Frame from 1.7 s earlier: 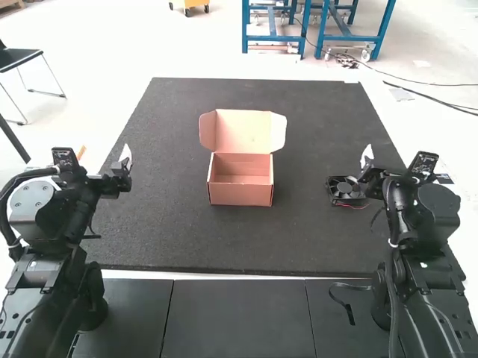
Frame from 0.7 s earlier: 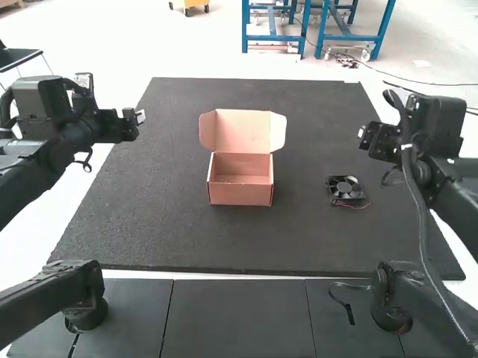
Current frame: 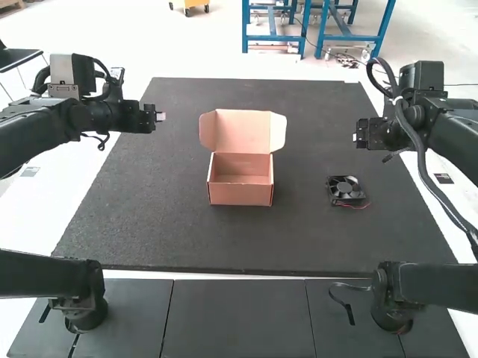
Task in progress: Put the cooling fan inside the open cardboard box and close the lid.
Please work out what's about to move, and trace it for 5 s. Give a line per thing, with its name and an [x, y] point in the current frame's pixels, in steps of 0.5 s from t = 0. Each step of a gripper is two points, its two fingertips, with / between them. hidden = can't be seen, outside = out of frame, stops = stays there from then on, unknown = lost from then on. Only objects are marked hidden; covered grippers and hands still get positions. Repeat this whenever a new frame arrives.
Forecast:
robot's left gripper: [129, 116]/[160, 116] [139, 130]/[168, 131] [152, 137]/[178, 141] [158, 130]/[183, 135] [158, 127]/[184, 132] [158, 125]/[184, 130] [158, 122]/[184, 127] [158, 121]/[184, 125] [158, 120]/[184, 124] [158, 115]/[184, 118] [158, 114]/[184, 117]
robot's right gripper: [359, 140]/[395, 138] [370, 170]/[403, 167] [360, 175]/[391, 175] [357, 175]/[387, 177] [358, 180]/[387, 182] [359, 180]/[388, 181] [359, 184]/[388, 185] [357, 190]/[387, 191] [360, 192]/[382, 193] [363, 191]/[370, 192] [362, 191]/[362, 191]

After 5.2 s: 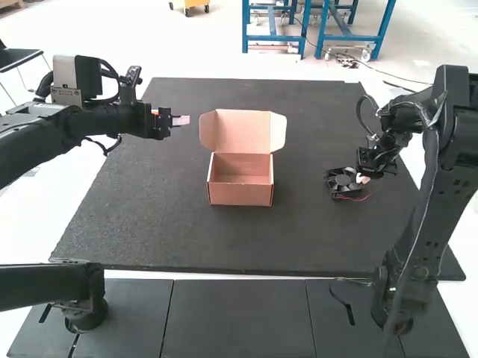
black cooling fan: [344, 183] [347, 137] [329, 142] [293, 161] [267, 159] [258, 160] [248, 162] [241, 162] stops
robot's left gripper: [158, 115]/[184, 118] [153, 121]/[181, 123] [144, 124]/[174, 126] [143, 126]/[173, 127] [142, 125]/[173, 125] [142, 123]/[172, 123] [141, 122]/[172, 120] [140, 119]/[170, 117] [141, 128]/[172, 125] [154, 139]/[183, 140] [155, 151]/[184, 152]
robot's right gripper: [360, 182]/[360, 182] [365, 139]/[365, 139] [350, 145]/[350, 145] [313, 167]/[313, 167] [289, 159]/[289, 159] [274, 171]/[274, 171] [269, 171]/[269, 171] [255, 167]/[255, 167] stops

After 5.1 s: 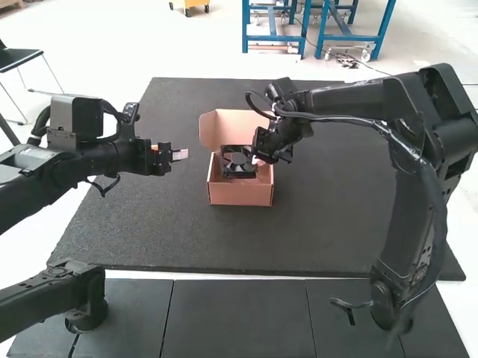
black cooling fan: [238, 161] [240, 166] [242, 171] [243, 176] [242, 179] stops
robot's left gripper: [155, 150]/[183, 152] [155, 150]/[184, 152] [157, 147]/[185, 149] [157, 146]/[185, 147] [156, 143]/[185, 144] [156, 138]/[186, 137] [151, 128]/[183, 126] [151, 129]/[183, 128] [157, 130]/[188, 130] [157, 133]/[188, 133] [159, 136]/[190, 136]
robot's right gripper: [255, 163]/[255, 163] [258, 166]/[258, 166] [259, 168]/[259, 168] [259, 175]/[259, 175] [247, 170]/[264, 174] [247, 159]/[270, 158] [273, 142]/[295, 134] [272, 132]/[295, 122] [277, 138]/[299, 130] [281, 128]/[299, 123] [282, 132]/[299, 127]

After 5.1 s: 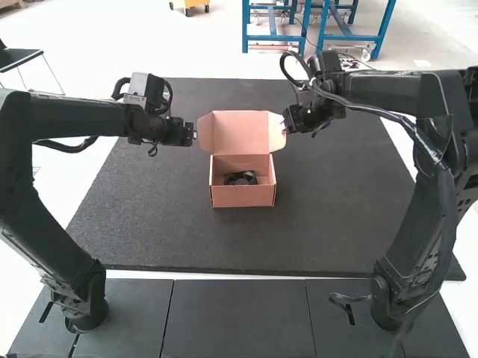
robot's left gripper: [159, 135]/[190, 136] [160, 134]/[190, 135] [166, 135]/[196, 136] [166, 133]/[197, 134] [168, 136]/[198, 137] [172, 141]/[202, 143] [170, 139]/[200, 142] [176, 140]/[206, 143] [177, 146]/[207, 150] [160, 138]/[191, 142] [157, 129]/[189, 132]
robot's right gripper: [282, 130]/[298, 126] [287, 125]/[287, 124] [285, 125]/[285, 125] [265, 127]/[265, 127] [265, 128]/[265, 128] [268, 139]/[268, 139] [270, 145]/[270, 145] [270, 147]/[270, 147] [276, 164]/[276, 164] [266, 163]/[289, 155] [270, 134]/[296, 126]

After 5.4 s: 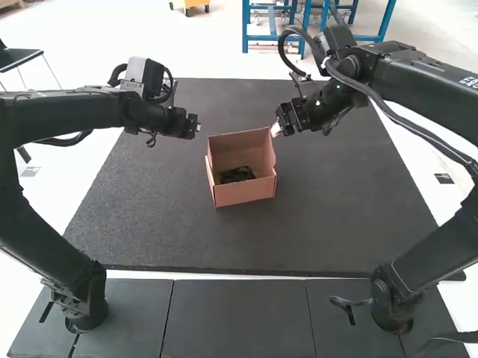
cardboard box with lid: [240, 166] [240, 166] [241, 171] [241, 174] stops
robot's left gripper: [164, 125]/[195, 128] [177, 123]/[208, 127] [187, 133]/[216, 138] [196, 152]/[224, 157] [198, 165]/[225, 171] [198, 169]/[225, 176] [185, 127]/[215, 129] [142, 121]/[175, 123] [122, 142]/[156, 145] [113, 145]/[148, 152] [114, 152]/[150, 165]
robot's right gripper: [275, 134]/[301, 126] [281, 143]/[308, 135] [283, 143]/[310, 135] [285, 143]/[312, 136] [285, 144]/[312, 137] [285, 144]/[312, 137] [282, 125]/[309, 118] [320, 109]/[350, 106] [335, 133]/[367, 135] [337, 158]/[370, 158] [340, 165]/[373, 164]

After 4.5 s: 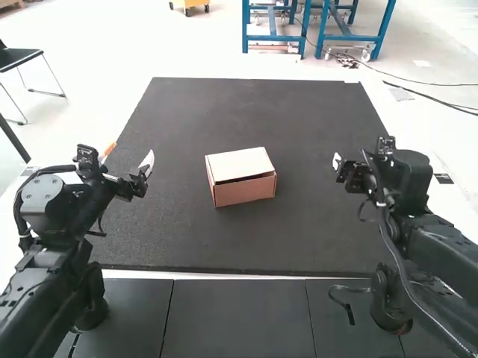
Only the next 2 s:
robot's left gripper: [113, 147]/[148, 155] [114, 152]/[150, 165] [119, 164]/[154, 177] [115, 157]/[152, 174] [97, 169]/[134, 168]
robot's right gripper: [337, 159]/[370, 159] [340, 164]/[373, 164] [341, 168]/[377, 163] [342, 180]/[378, 167] [354, 173]/[391, 172]

